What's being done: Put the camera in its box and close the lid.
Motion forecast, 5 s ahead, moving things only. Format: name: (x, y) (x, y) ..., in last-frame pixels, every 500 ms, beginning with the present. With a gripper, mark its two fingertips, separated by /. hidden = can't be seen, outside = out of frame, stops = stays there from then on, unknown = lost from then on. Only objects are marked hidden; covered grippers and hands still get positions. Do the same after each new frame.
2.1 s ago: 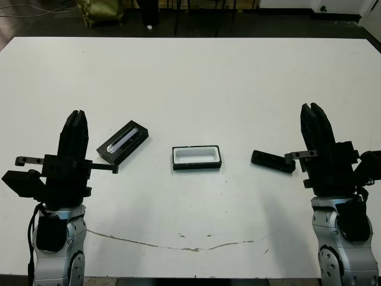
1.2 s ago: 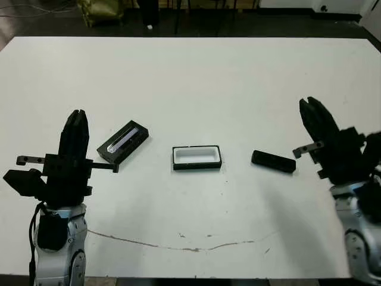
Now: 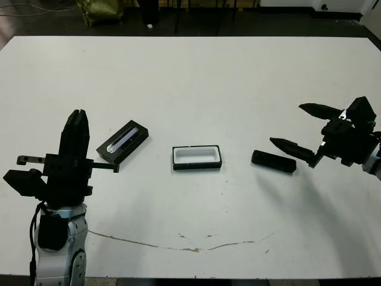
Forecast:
small black camera: (273, 161) (273, 161) (273, 161) (273, 161) (272, 161) (271, 161) (269, 159) (269, 157) (263, 159) (251, 160) (243, 150)
right gripper: (270, 139)/(299, 106) (266, 150)/(289, 117) (264, 159)/(284, 132) (262, 160)/(279, 136) (260, 161)/(275, 139) (259, 163)/(271, 144) (259, 164)/(267, 150) (261, 161)/(268, 148) (255, 163)/(262, 149) (243, 165)/(249, 151) (236, 156)/(240, 140)

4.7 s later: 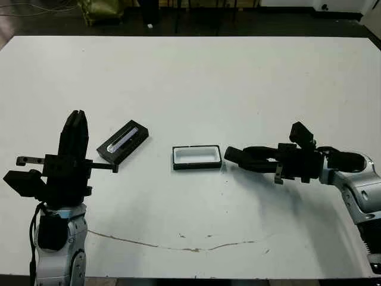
small black camera: (245, 160) (241, 141) (232, 132) (216, 134) (202, 137) (199, 142) (198, 147) (197, 150) (196, 153) stops
right gripper: (238, 166)/(243, 150) (234, 147)/(238, 132) (225, 139)/(228, 123) (210, 141)/(212, 126) (196, 144)/(196, 128) (193, 149)/(193, 134) (192, 153)/(192, 138) (192, 156)/(192, 141) (191, 159)/(190, 144) stops

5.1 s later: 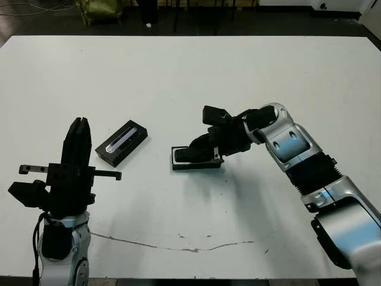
right gripper: (190, 160)/(189, 146) (192, 146)/(195, 120) (194, 132)/(201, 95) (205, 122)/(215, 93) (217, 118)/(225, 108) (206, 129)/(210, 122) (202, 139)/(205, 132) (203, 153)/(206, 147) (206, 158)/(208, 153) (219, 148)/(221, 143) (244, 129)/(249, 125)

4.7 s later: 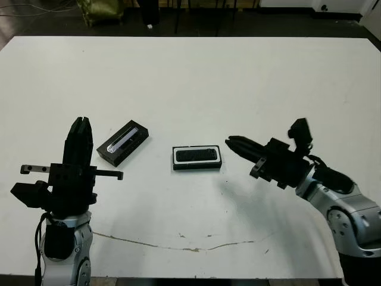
left gripper: (80, 117)/(86, 117) (76, 115)/(82, 115) (72, 110)/(78, 110) (76, 105)/(86, 107) (88, 105)/(110, 116) (90, 104)/(133, 129) (98, 119)/(134, 145) (95, 117)/(132, 144) (99, 122)/(132, 151) (100, 128)/(133, 153) (102, 133)/(134, 156)
right gripper: (226, 141)/(229, 137) (256, 122)/(262, 117) (281, 114)/(289, 109) (292, 121)/(301, 118) (294, 126)/(302, 123) (293, 127)/(301, 124) (293, 129)/(301, 126) (293, 130)/(301, 127) (295, 131)/(303, 128) stops

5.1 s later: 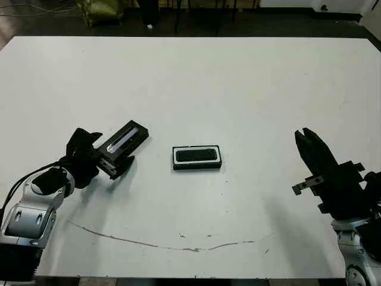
black box lid with picture: (123, 143) (124, 143) (125, 143) (126, 143) (148, 126) (189, 118) (212, 135) (215, 140) (212, 143) (209, 146) (207, 148)
left gripper: (102, 134)/(135, 156) (106, 136)/(135, 156) (109, 139)/(135, 155) (113, 141)/(135, 155) (132, 122)/(153, 141) (172, 108)/(185, 135) (199, 122)/(203, 147) (203, 126)/(204, 151) (201, 129)/(201, 154) (198, 131)/(199, 157) (196, 133)/(197, 159)

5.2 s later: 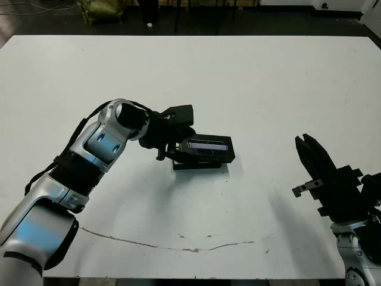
black box lid with picture: (207, 149) (204, 150) (202, 152) (198, 153) stops
left gripper: (195, 133)/(196, 159) (192, 135)/(194, 161) (191, 136)/(192, 163) (187, 138)/(187, 164) (185, 139)/(185, 165) (183, 137)/(184, 172) (183, 133)/(184, 173) (164, 147)/(164, 187) (122, 107)/(144, 138) (137, 91)/(160, 104) (174, 107)/(184, 111)

